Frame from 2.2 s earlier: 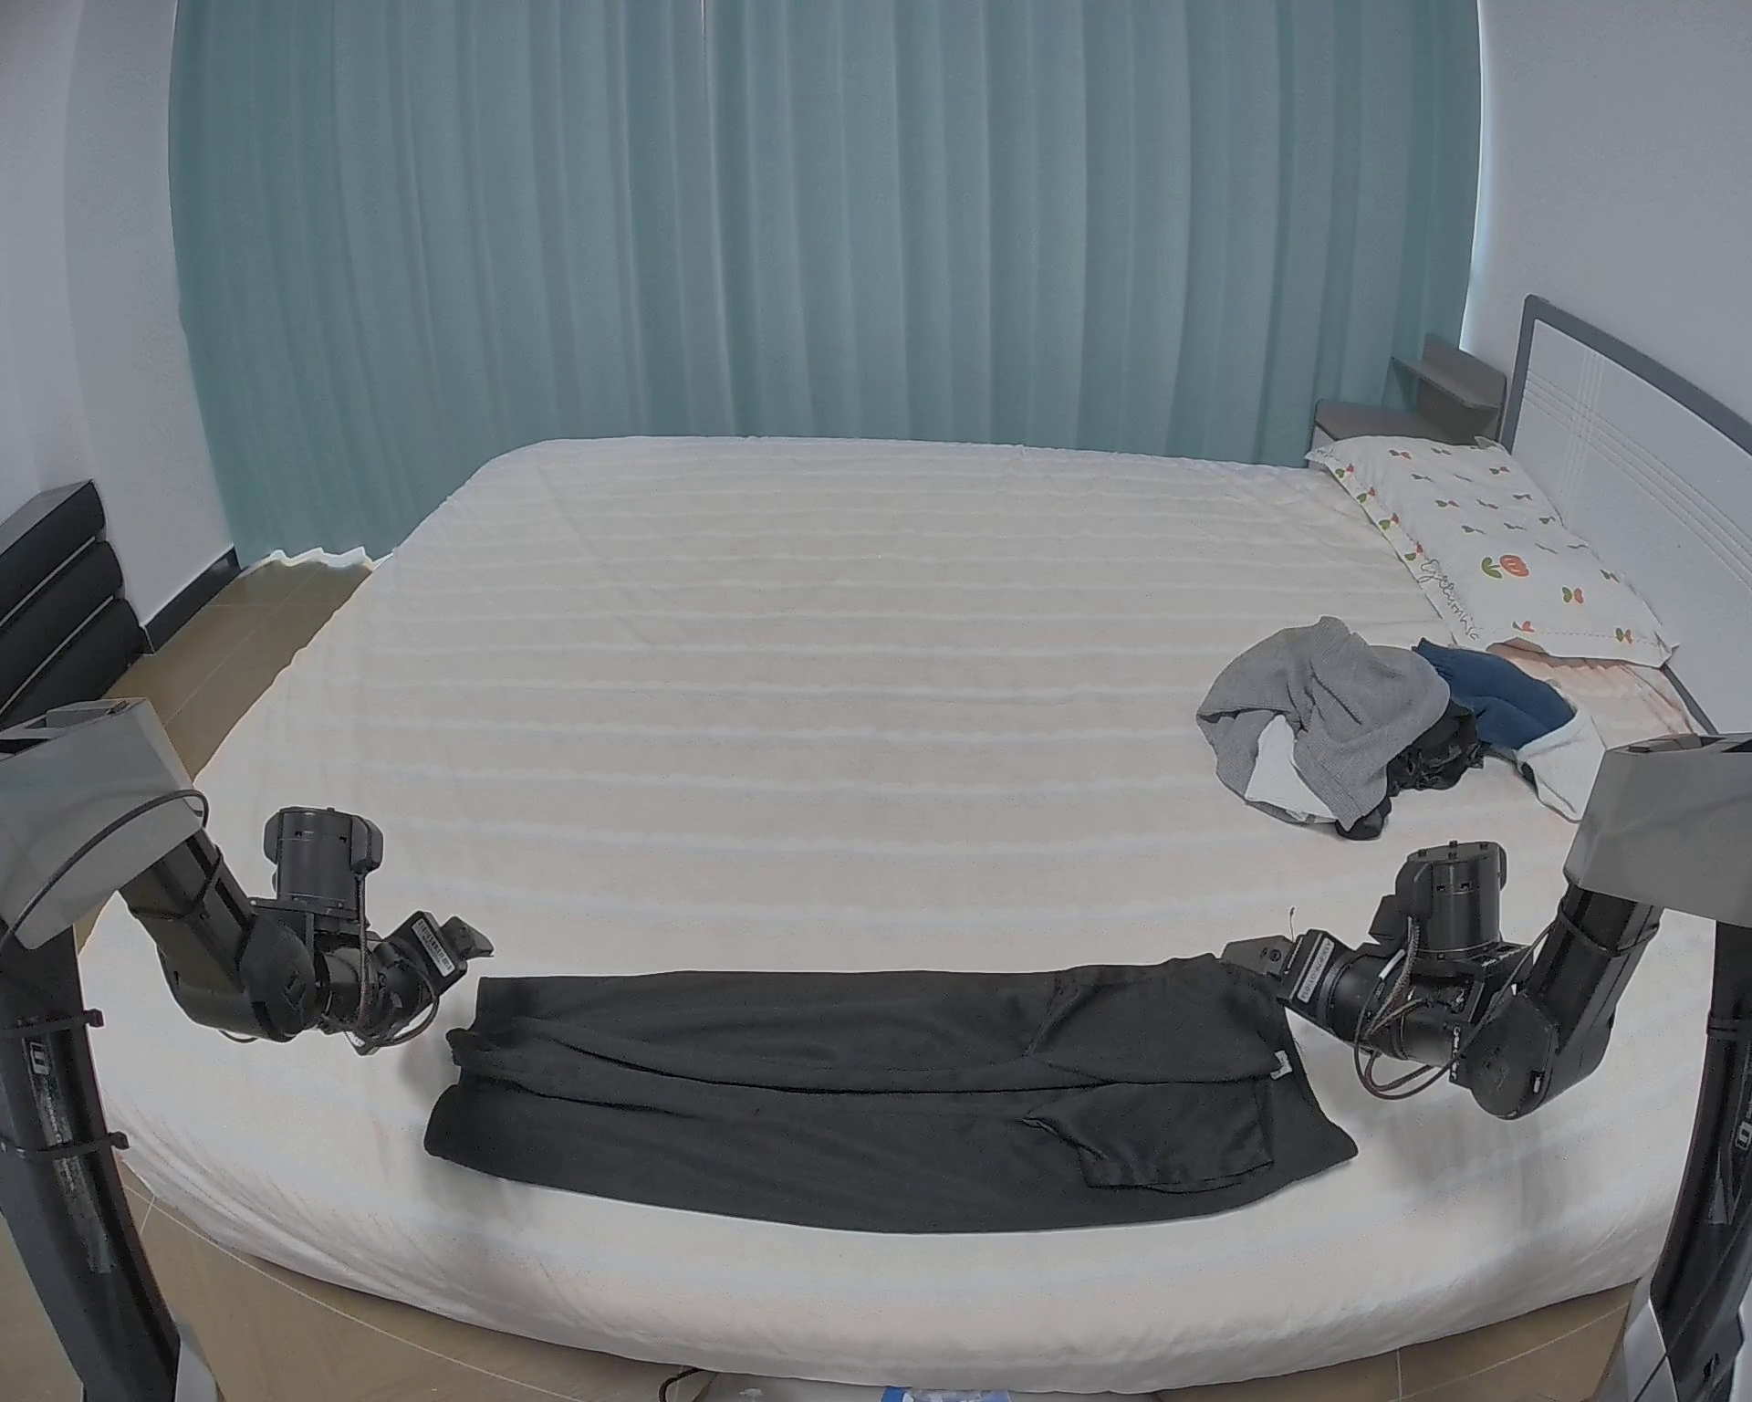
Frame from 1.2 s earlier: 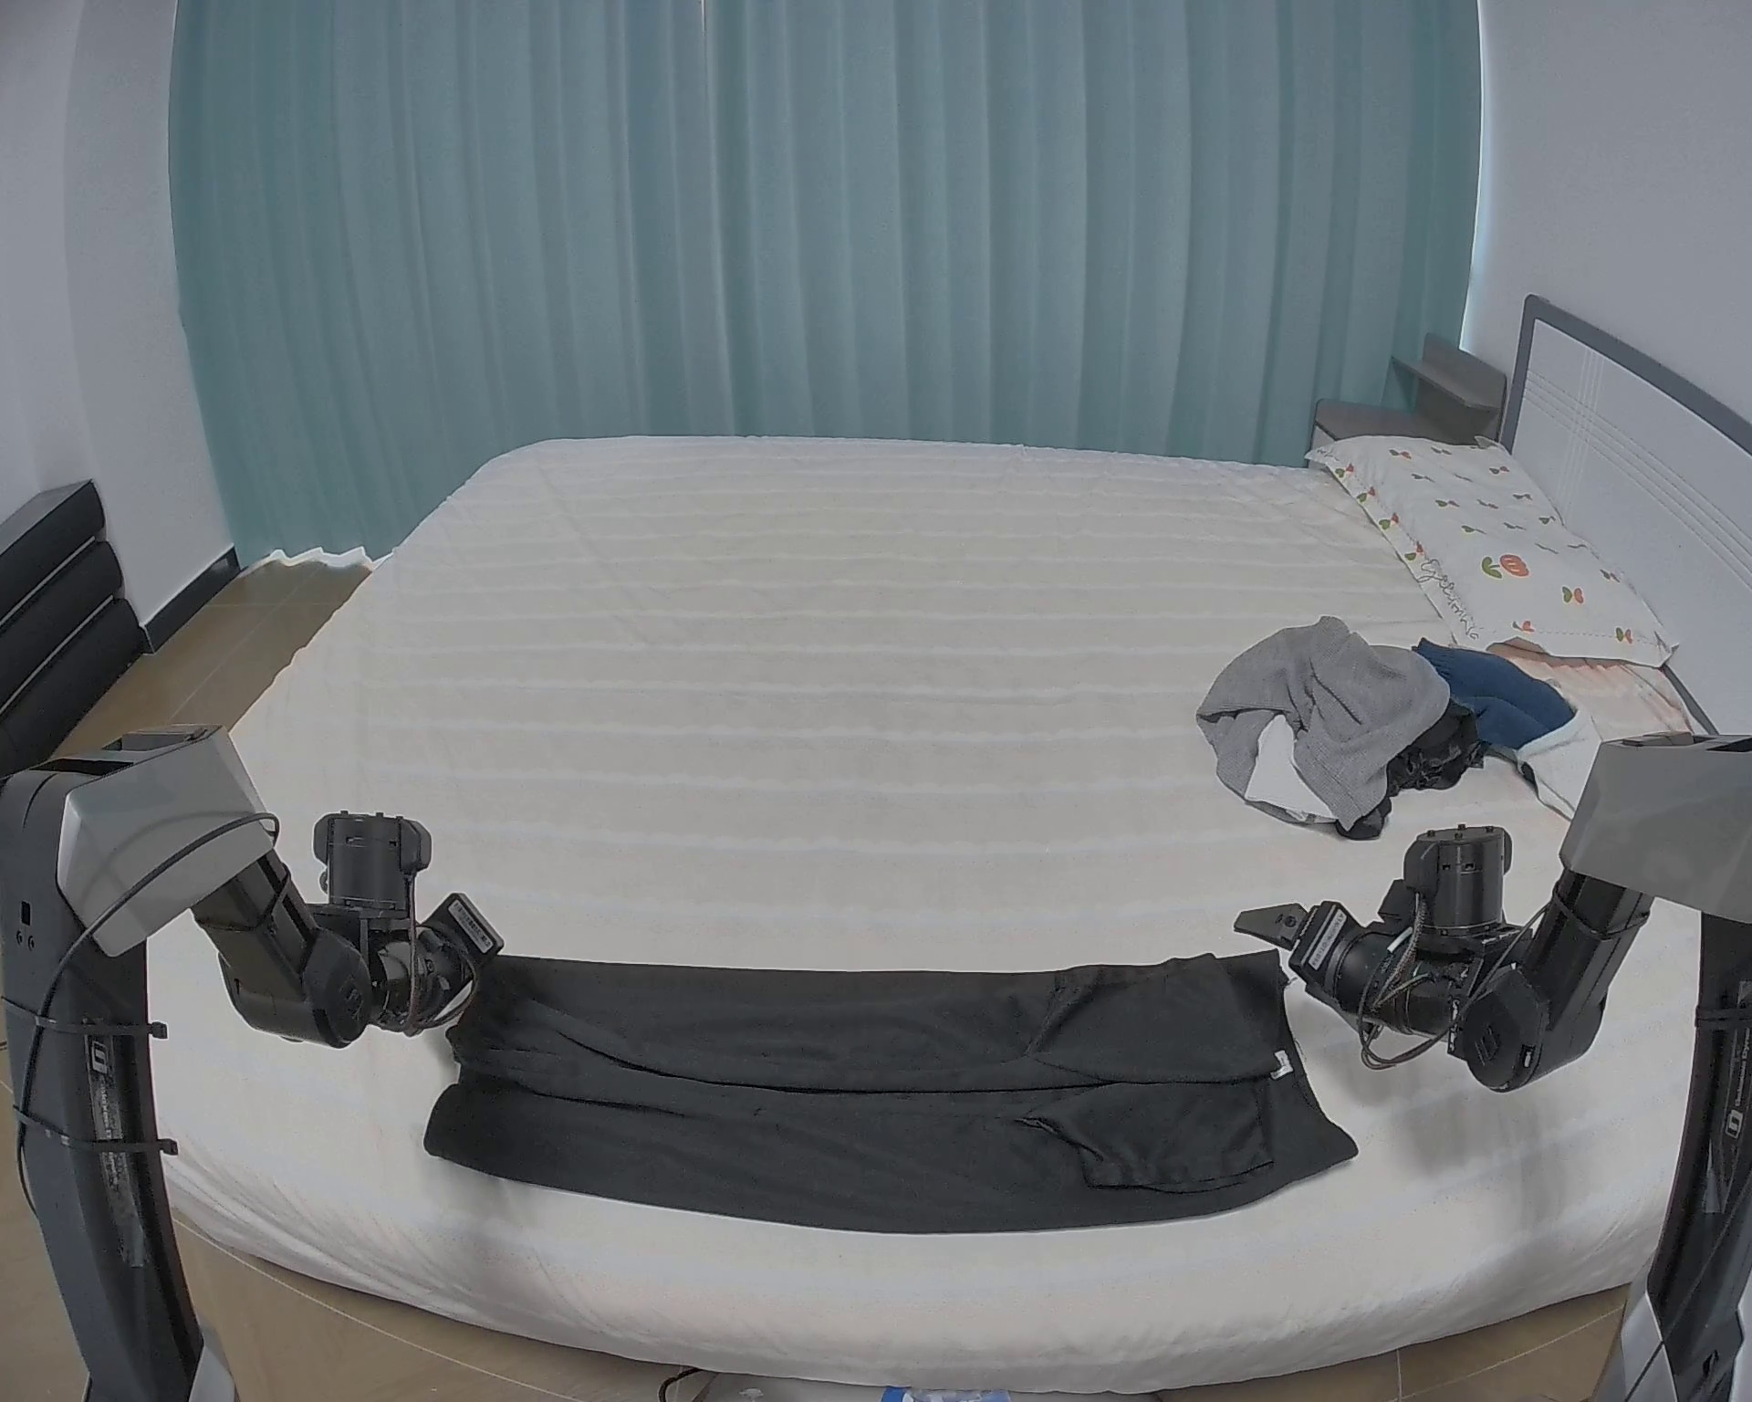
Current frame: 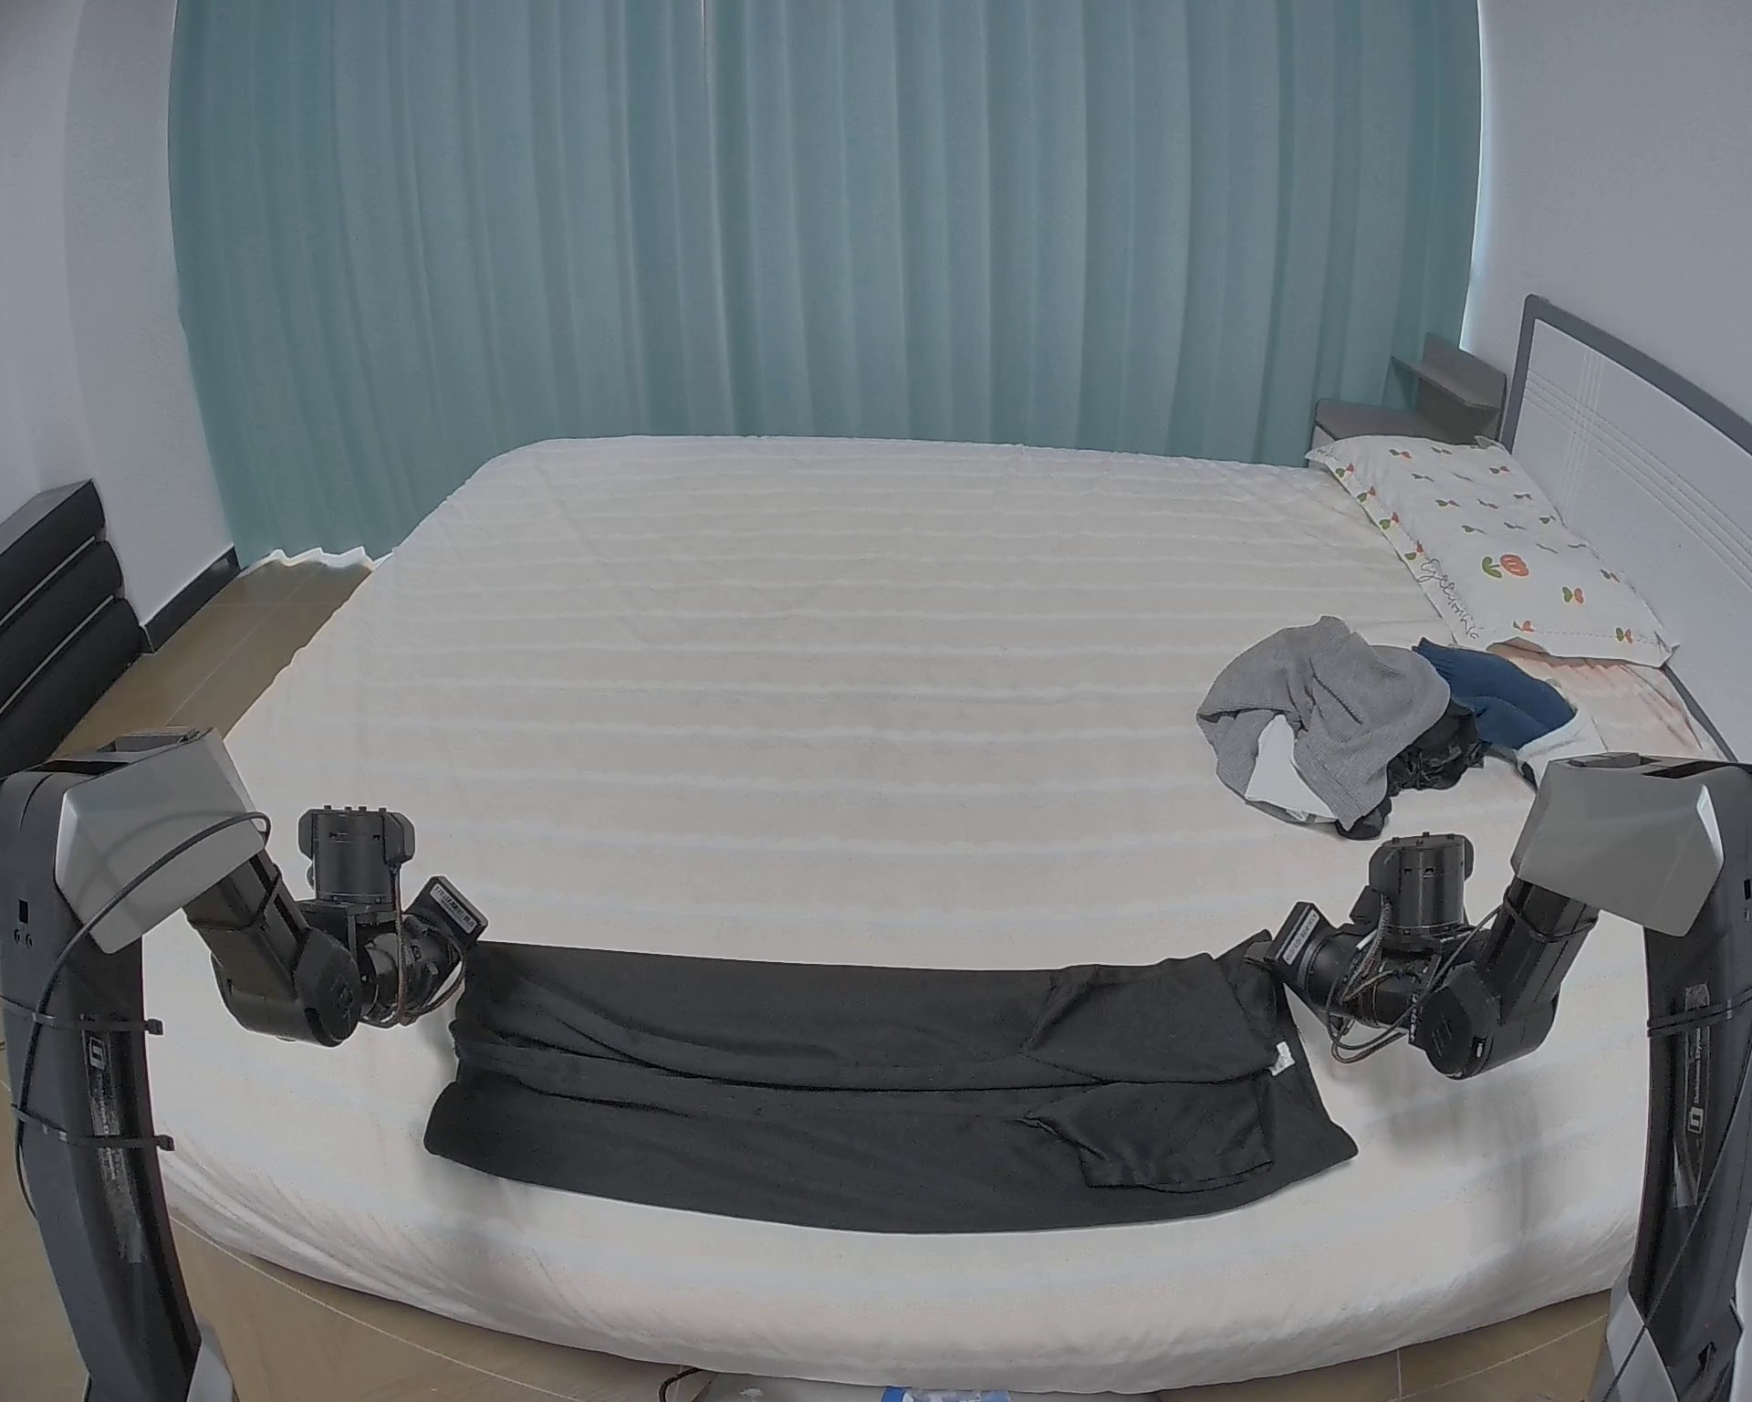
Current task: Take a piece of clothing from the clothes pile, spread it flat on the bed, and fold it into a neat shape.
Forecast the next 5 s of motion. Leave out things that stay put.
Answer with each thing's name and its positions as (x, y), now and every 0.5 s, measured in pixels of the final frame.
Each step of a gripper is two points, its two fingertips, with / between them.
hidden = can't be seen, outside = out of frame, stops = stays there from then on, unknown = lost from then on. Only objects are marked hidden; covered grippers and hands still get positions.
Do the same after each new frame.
robot's left gripper: (460, 942)/(463, 938) (457, 936)/(460, 931) (466, 966)/(487, 944) (462, 1013)/(540, 954) (485, 974)/(489, 970) (471, 950)/(475, 946) (453, 988)/(504, 942) (419, 1002)/(490, 925) (445, 1050)/(532, 988) (480, 1023)/(486, 1019) (466, 1021)/(471, 1017)
robot's right gripper: (1261, 939)/(1264, 943) (1275, 909)/(1279, 913) (1274, 920)/(1277, 924) (1272, 924)/(1275, 928) (1273, 918)/(1276, 922) (1283, 905)/(1286, 909) (1273, 900)/(1287, 921) (1282, 863)/(1327, 939) (1289, 875)/(1334, 952) stops

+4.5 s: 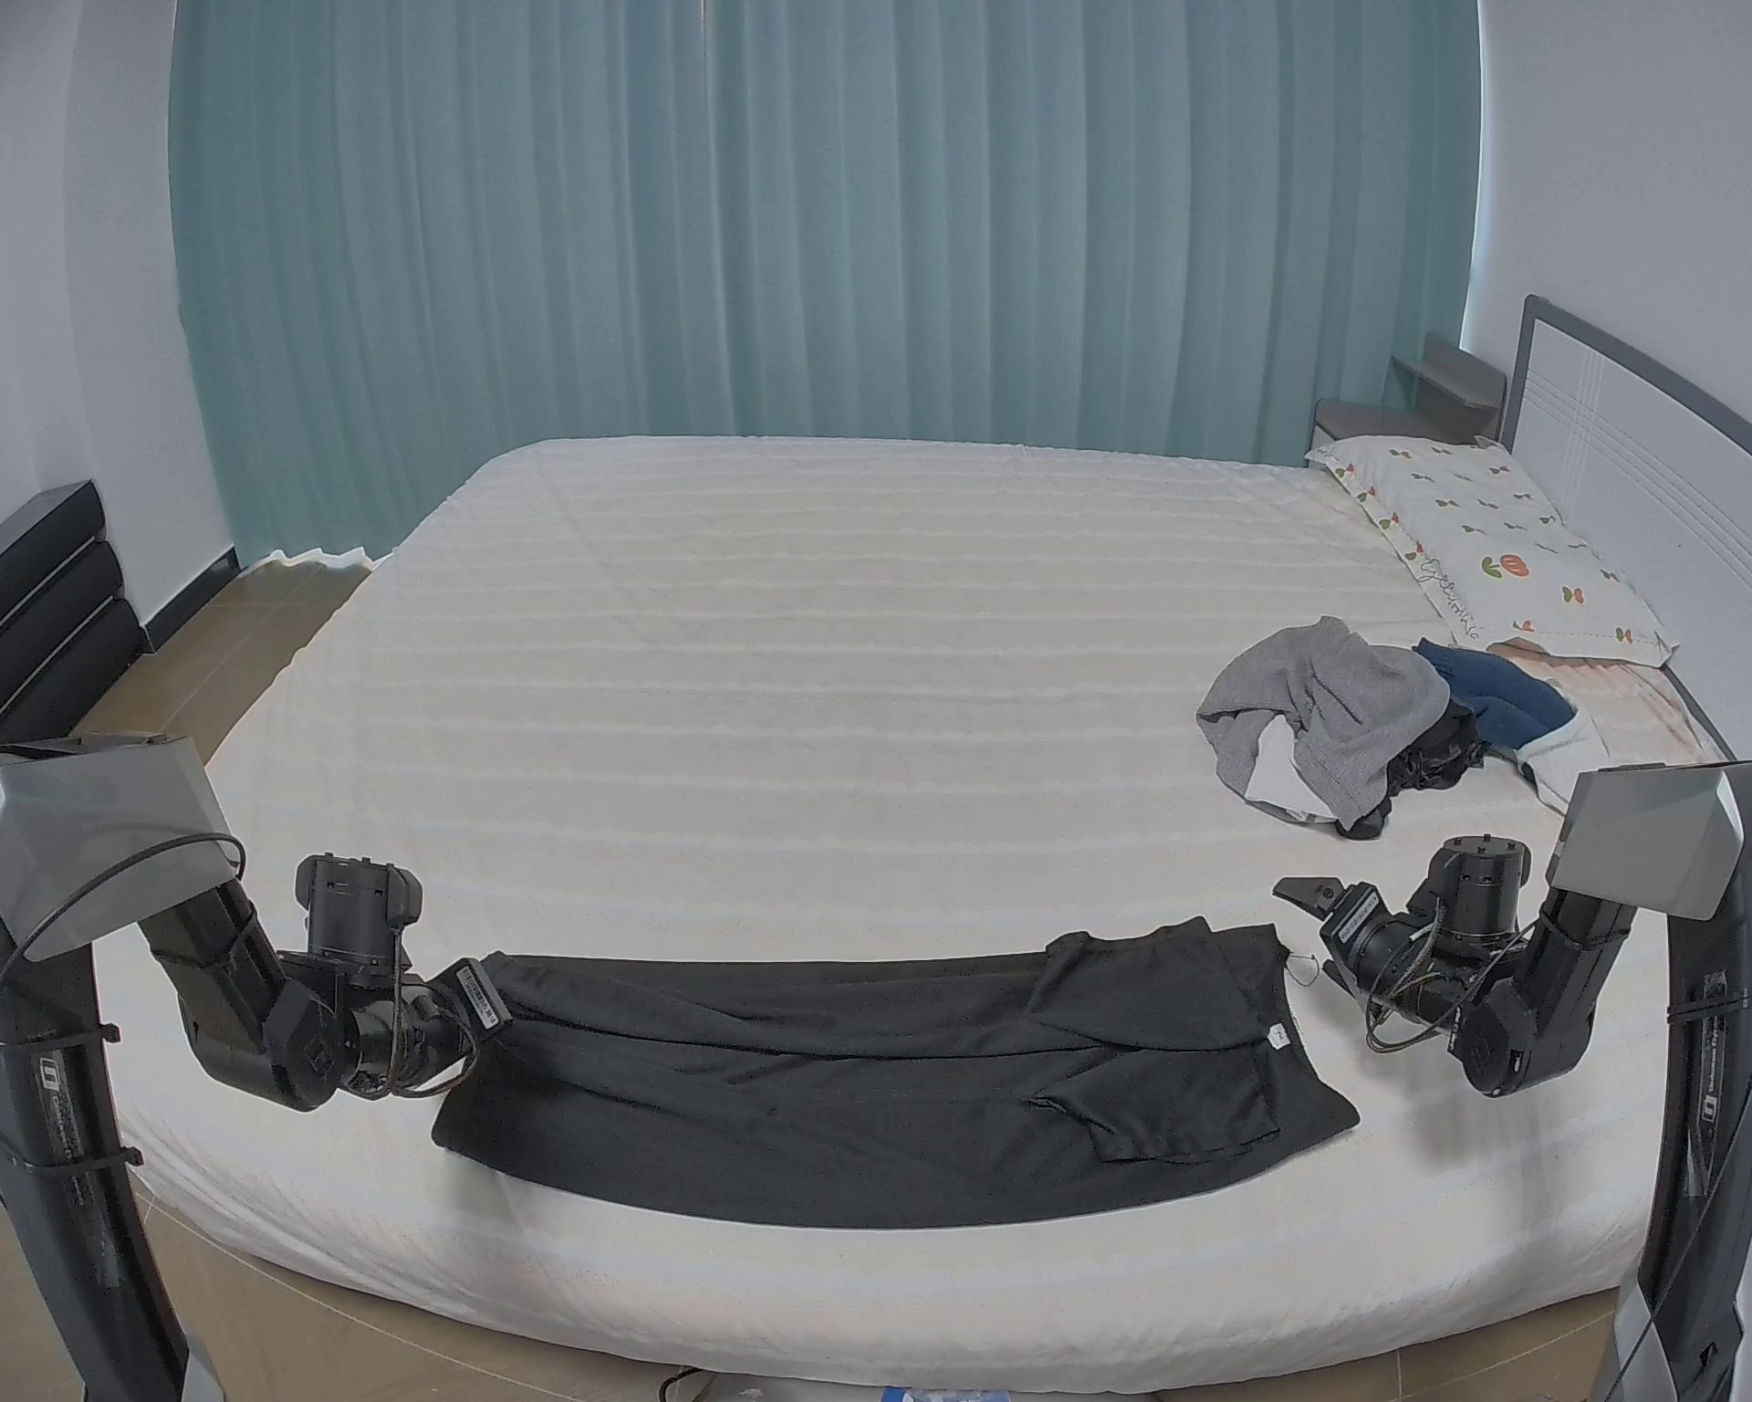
black trousers: (898, 1079) (896, 1076) (894, 1073) (892, 1071) (892, 1071) (892, 1071) (892, 1066) (892, 1053) (892, 1040) (882, 1033) (853, 1035)
robot's left gripper: (480, 1023)/(486, 1019) (466, 1021)/(471, 1017) (425, 1050)/(508, 985) (441, 1016)/(522, 950) (464, 1036)/(554, 986) (500, 1028)/(508, 1024) (483, 1027)/(489, 1023) (482, 1023)/(488, 1020) (484, 1008)/(490, 1004) (519, 963)/(525, 958) (587, 948)/(594, 943)

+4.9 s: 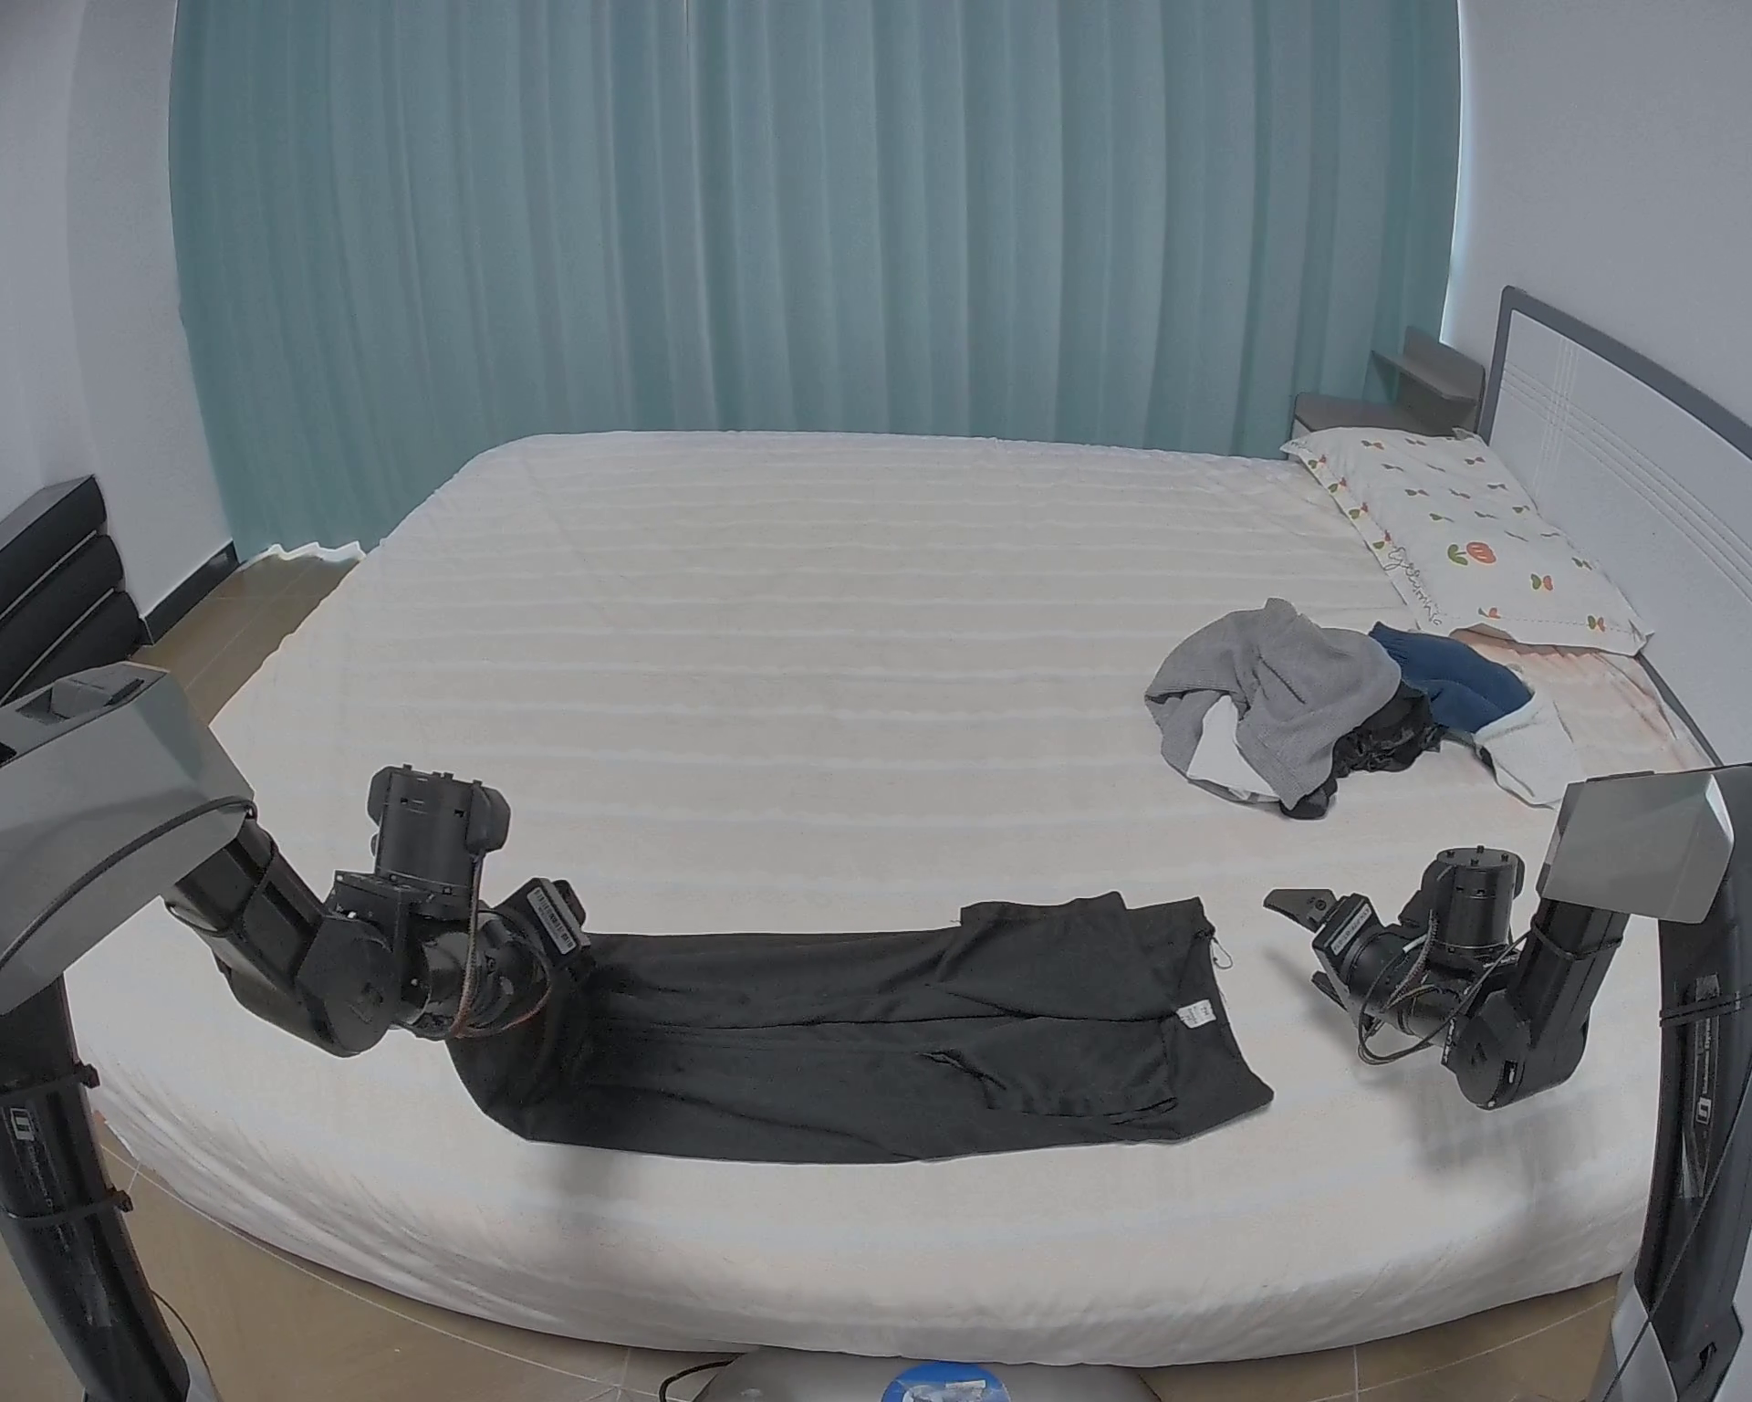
black trousers: (862, 1035) (815, 1035) (769, 1037) (734, 1043) (734, 1039) (738, 1019) (740, 999) (761, 984) (854, 989) (948, 994) (1005, 997)
robot's left gripper: (568, 955)/(575, 950) (696, 912)/(704, 907) (827, 925)/(836, 920) (791, 969)/(905, 912) (724, 1016)/(846, 949) (637, 1062)/(730, 972) (585, 1072)/(666, 976) (555, 1045)/(627, 946) (553, 1050)/(622, 951) stops
robot's right gripper: (1279, 889)/(1322, 965) (1276, 892)/(1320, 968) (1276, 892)/(1320, 968) (1275, 893)/(1320, 970) (1275, 894)/(1320, 971) (1275, 894)/(1320, 971) (1275, 895)/(1320, 971) (1241, 889)/(1293, 964) (1208, 901)/(1283, 960) (1116, 906)/(1220, 936) (1039, 887)/(1155, 903)

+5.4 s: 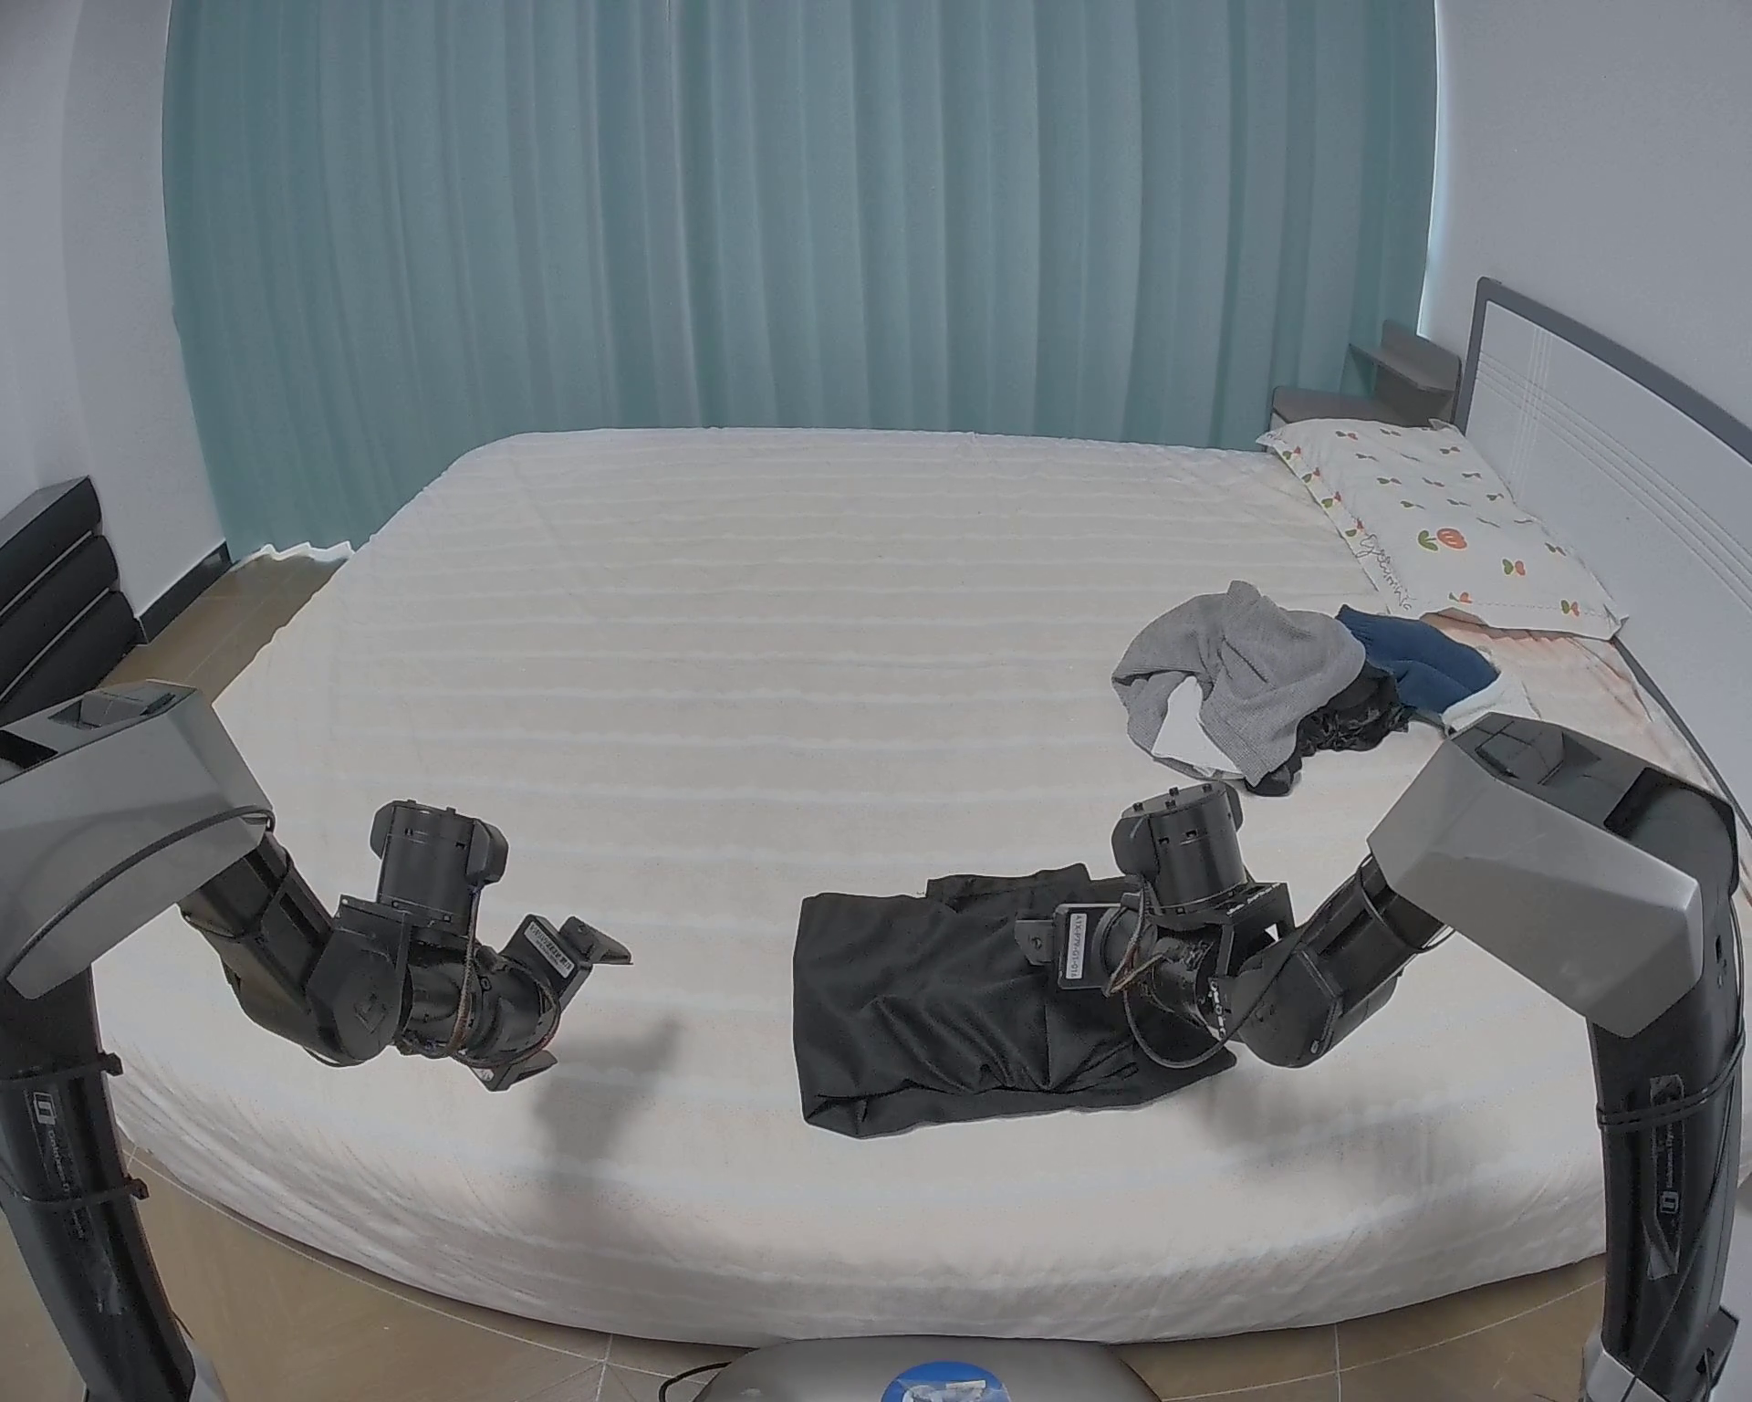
black trousers: (1005, 997) (1005, 997) (1005, 997) (1007, 1004) (1010, 1012) (1011, 1019) (1012, 1026) stops
robot's right gripper: (1037, 919)/(1142, 917) (1141, 956)/(1149, 956) (1198, 988)/(1206, 988) (1189, 1022)/(1239, 1021) (1198, 901)/(1292, 929) (1119, 892)/(1202, 939) (1106, 873)/(1185, 921) (1149, 888)/(1154, 891) (1181, 867)/(1184, 871) (1152, 836)/(1214, 895) (1126, 862)/(1199, 906)

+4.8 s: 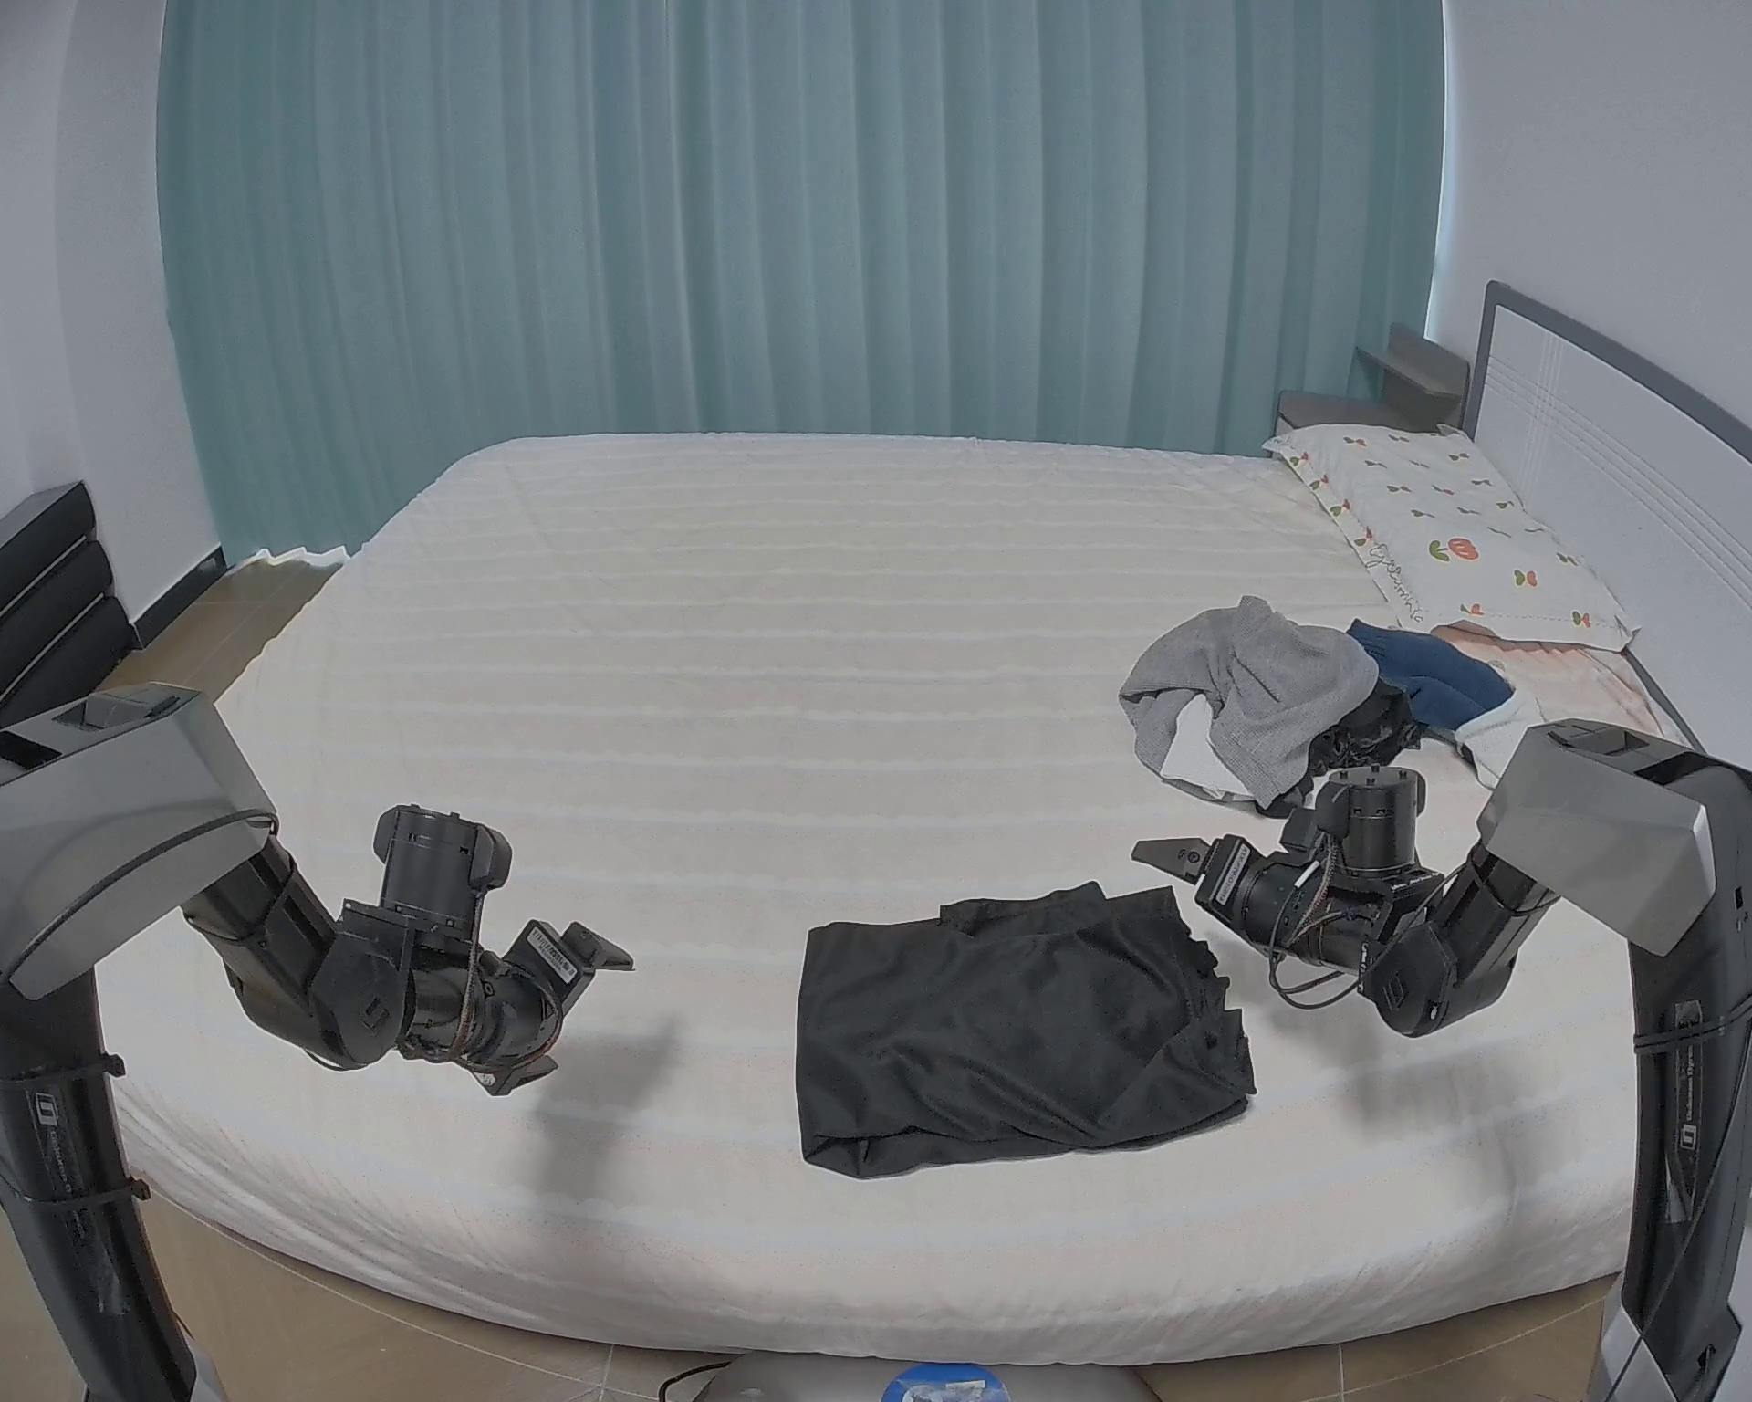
robot's right gripper: (1142, 841)/(1210, 894) (1097, 888)/(1175, 922) (1147, 901)/(1151, 903) (1185, 884)/(1189, 887) (1178, 881)/(1206, 902) (1176, 908)/(1244, 958) (1161, 977)/(1234, 1010) (1176, 1028)/(1195, 1032) (1237, 1049)/(1241, 1049) (1244, 1076)/(1255, 1077) (1203, 973)/(1274, 1005)

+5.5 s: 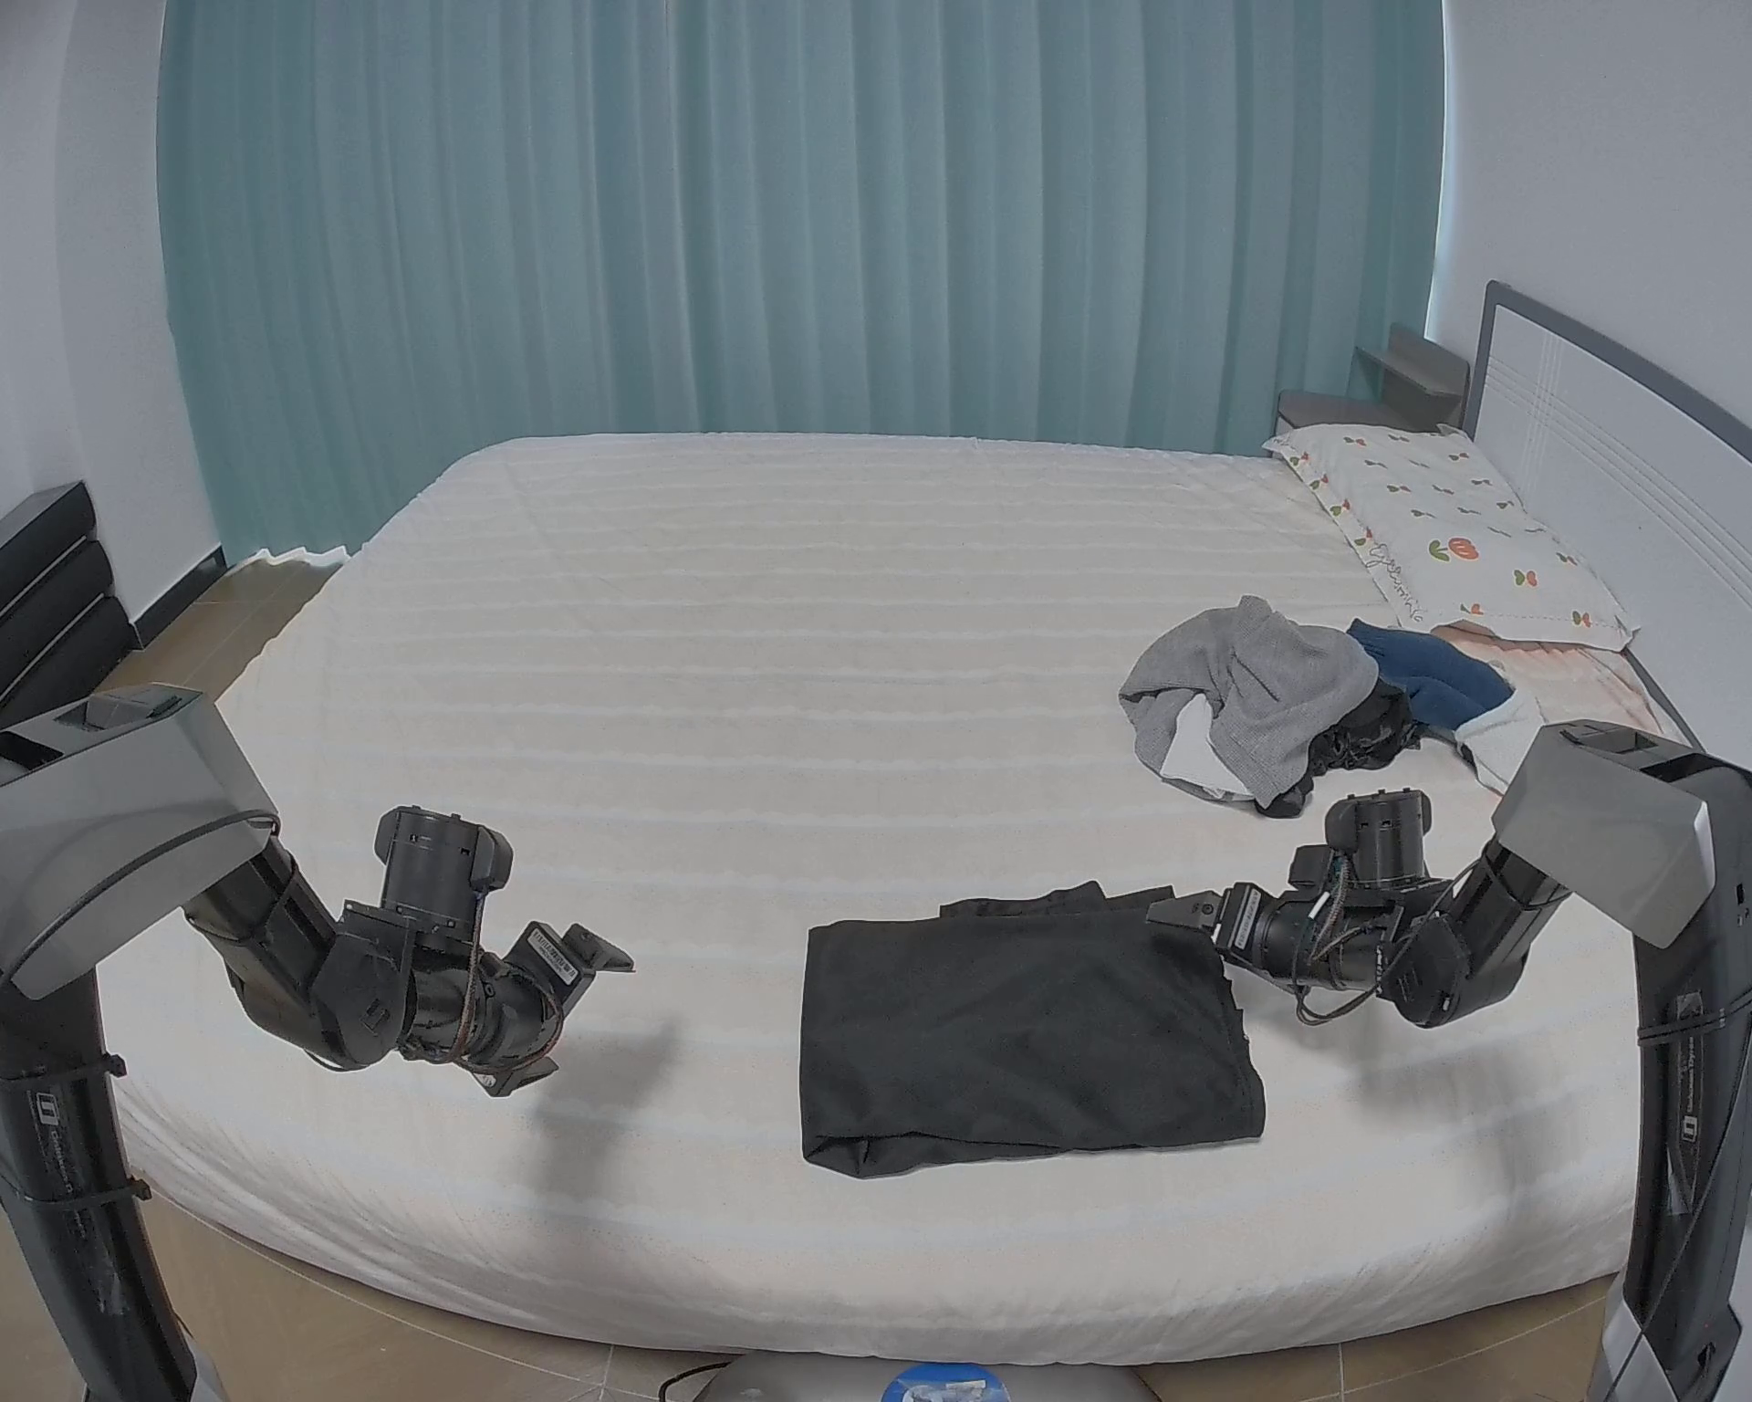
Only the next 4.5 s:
robot's right gripper: (1152, 895)/(1225, 939) (1174, 904)/(1179, 907) (1190, 879)/(1194, 882) (1174, 870)/(1240, 923) (1212, 1008)/(1280, 1042) (1238, 1082)/(1255, 1088) (1264, 1087)/(1268, 1089) (1280, 1090)/(1284, 1091) (1246, 1069)/(1303, 1082) (1198, 920)/(1266, 963)

